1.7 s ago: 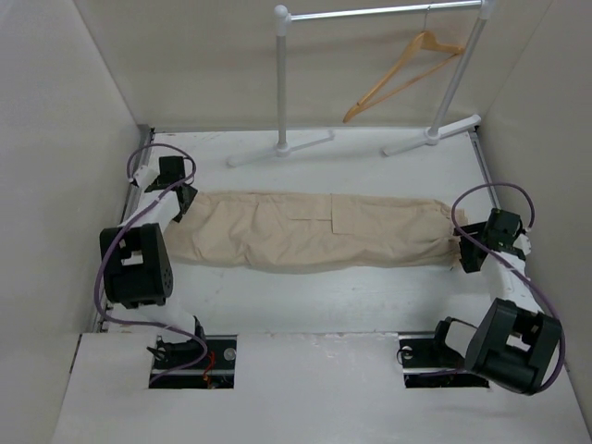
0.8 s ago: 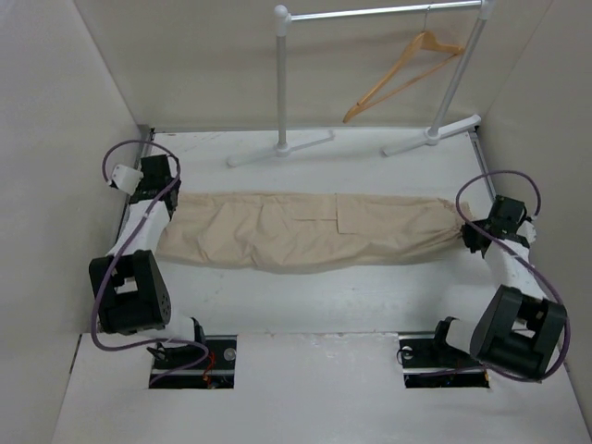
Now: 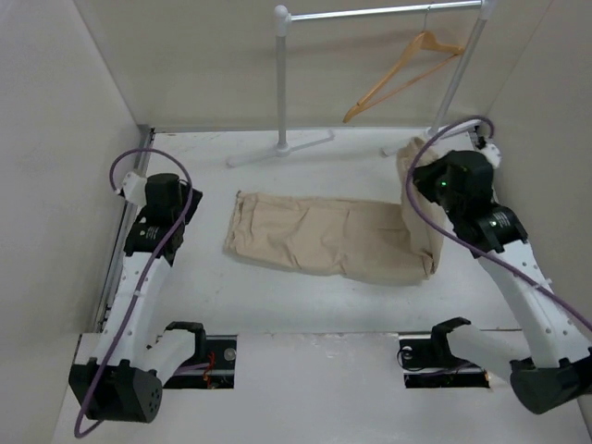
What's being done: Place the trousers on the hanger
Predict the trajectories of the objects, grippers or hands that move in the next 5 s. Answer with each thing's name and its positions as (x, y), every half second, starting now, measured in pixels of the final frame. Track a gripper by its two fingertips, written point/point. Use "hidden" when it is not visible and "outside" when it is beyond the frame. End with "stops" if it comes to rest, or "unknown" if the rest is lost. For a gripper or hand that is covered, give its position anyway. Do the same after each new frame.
beige trousers: (350, 229) (313, 235) (296, 238) (295, 238) (287, 241) (278, 243) stops
wooden hanger: (408, 69) (408, 69) (408, 69) (408, 69) (408, 69) (408, 69) (408, 69) (408, 69) (409, 69) (409, 65) (396, 51)
robot's left gripper: (186, 206)/(194, 191) (170, 222)/(176, 206) (199, 222)/(209, 210) (235, 232)/(245, 223) (211, 223)/(220, 212) (271, 239)/(283, 233) (250, 260)/(262, 252) (262, 233)/(274, 225) (258, 229)/(270, 221) (258, 230)/(270, 223) (261, 206)/(274, 197)
robot's right gripper: (416, 169)/(417, 171) (249, 194)/(264, 197) (327, 197)/(329, 198) (360, 266)/(361, 266) (354, 262)/(357, 263) (334, 206)/(334, 206) (329, 189)/(340, 199) (368, 94)/(376, 101) (364, 93)/(377, 103) (364, 96)/(369, 99) (370, 91)/(376, 94)

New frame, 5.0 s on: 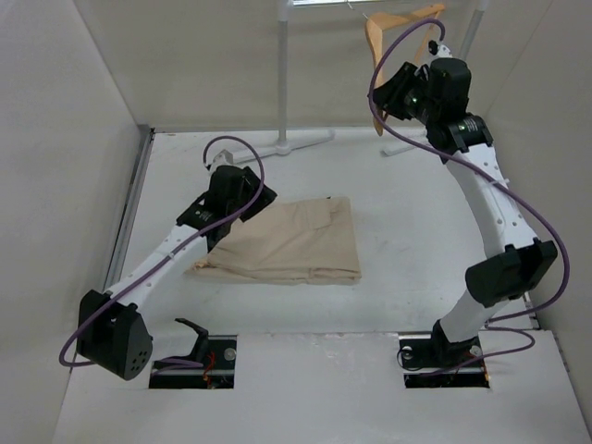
beige trousers: (278, 242) (278, 242) (278, 242) (278, 242) (278, 242) (278, 242) (278, 242) (278, 242) (278, 242) (289, 239) (303, 235)
wooden hanger: (396, 51) (399, 54) (397, 69) (391, 104) (377, 173) (368, 204) (360, 226) (356, 231) (353, 235) (327, 235) (294, 235)
robot's left gripper: (262, 203)/(274, 194) (276, 192)/(289, 185) (277, 192)/(290, 184) (310, 150)/(325, 144) (351, 174)/(368, 172) (366, 182)/(369, 182) (349, 209)/(352, 208) (341, 222)/(344, 221) (339, 226)/(342, 225) (319, 227)/(322, 226) (278, 229)/(281, 227)
robot's right gripper: (371, 94)/(377, 97) (370, 103)/(374, 106) (375, 92)/(377, 96) (374, 141)/(377, 144) (363, 212)/(367, 213) (367, 232)/(371, 233) (380, 232)/(381, 232) (356, 235)/(364, 240) (347, 239)/(349, 240) (358, 217)/(358, 217) (378, 217)/(378, 217)

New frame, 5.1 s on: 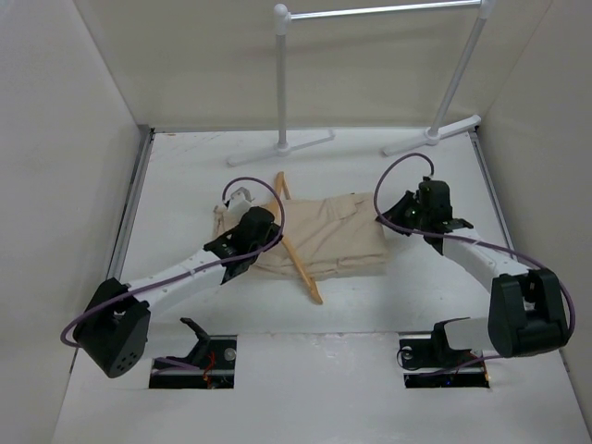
beige trousers: (303, 236) (307, 236) (312, 225) (328, 213) (339, 205) (356, 184) (384, 147) (384, 127) (401, 124) stops
wooden hanger: (290, 236) (300, 239) (310, 213) (329, 193) (342, 179) (357, 157) (385, 105) (388, 83) (411, 71) stops
robot's left gripper: (276, 230)/(279, 228) (292, 225)/(295, 225) (304, 193)/(307, 193) (325, 148)/(330, 148) (339, 155)/(344, 155) (320, 132)/(345, 131) (248, 156)/(284, 145) (239, 195)/(272, 182) (243, 195)/(276, 182) stops
robot's right gripper: (378, 218)/(378, 218) (378, 225)/(378, 225) (372, 211)/(387, 221) (359, 182)/(374, 180) (308, 208)/(319, 206) (324, 184)/(328, 186) (351, 114)/(354, 118) (362, 84)/(364, 88) (382, 79)/(383, 84) (383, 80)/(385, 84) (393, 74)/(394, 79)

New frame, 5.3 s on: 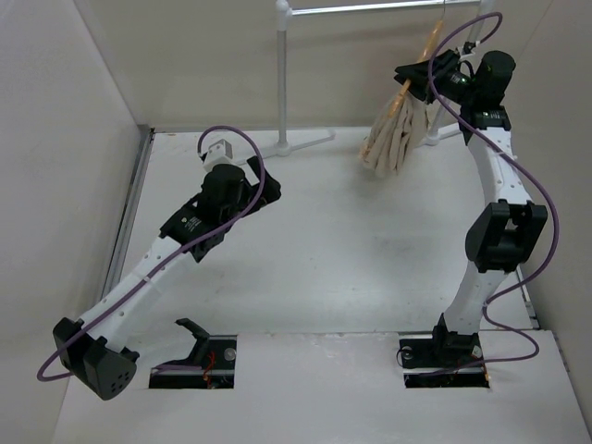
beige trousers: (399, 130) (392, 132) (389, 135) (397, 138) (403, 153) (409, 144) (400, 135) (399, 134) stops
wooden hanger: (413, 72) (407, 76) (407, 80) (419, 111) (428, 127) (423, 111) (412, 96) (408, 95) (406, 98) stops
white clothes rack: (369, 79) (369, 80) (369, 79) (374, 92) (375, 100) (373, 93) (371, 86) stops
robot's left gripper: (247, 198)/(279, 184) (253, 200)/(284, 186) (253, 203)/(284, 189) (249, 202)/(279, 187) (246, 200)/(275, 184) (256, 181)/(286, 166) (248, 178)/(277, 161) (243, 179)/(271, 161) (252, 138)/(281, 123) (267, 98)/(282, 93) (274, 75)/(288, 73)
robot's right gripper: (396, 70)/(395, 76) (388, 76)/(387, 82) (389, 80)/(389, 86) (401, 70)/(399, 92) (412, 71)/(414, 93) (412, 62)/(416, 77) (401, 46)/(407, 69) (401, 44)/(408, 70) (404, 38)/(412, 65) stops

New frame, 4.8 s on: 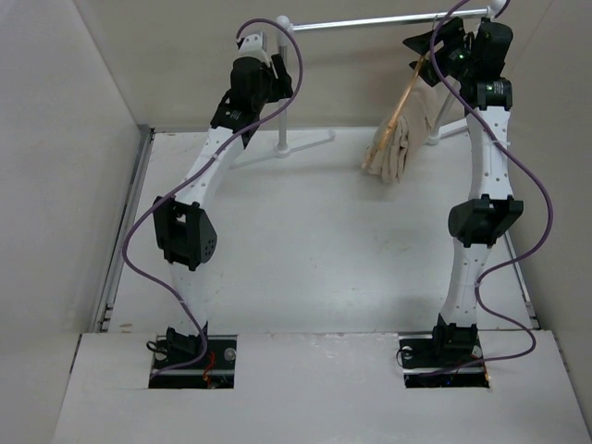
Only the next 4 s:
beige trousers: (402, 131) (400, 130) (394, 123) (397, 116) stops
wooden hanger: (405, 100) (400, 91) (399, 75) (399, 72) (404, 71) stops
robot's left gripper: (269, 81)/(288, 78) (279, 69)/(287, 68) (275, 64)/(283, 63) (269, 65)/(282, 62) (265, 80)/(285, 75) (254, 88)/(282, 81) (241, 87)/(269, 78) (226, 131)/(255, 118) (234, 212)/(264, 198)
robot's right gripper: (405, 42)/(411, 63) (402, 43)/(410, 70) (415, 57)/(429, 83) (418, 96)/(434, 120) (425, 117)/(442, 141) (425, 116)/(443, 140) (424, 113)/(442, 137) (414, 128)/(431, 150) (400, 195)/(401, 195)

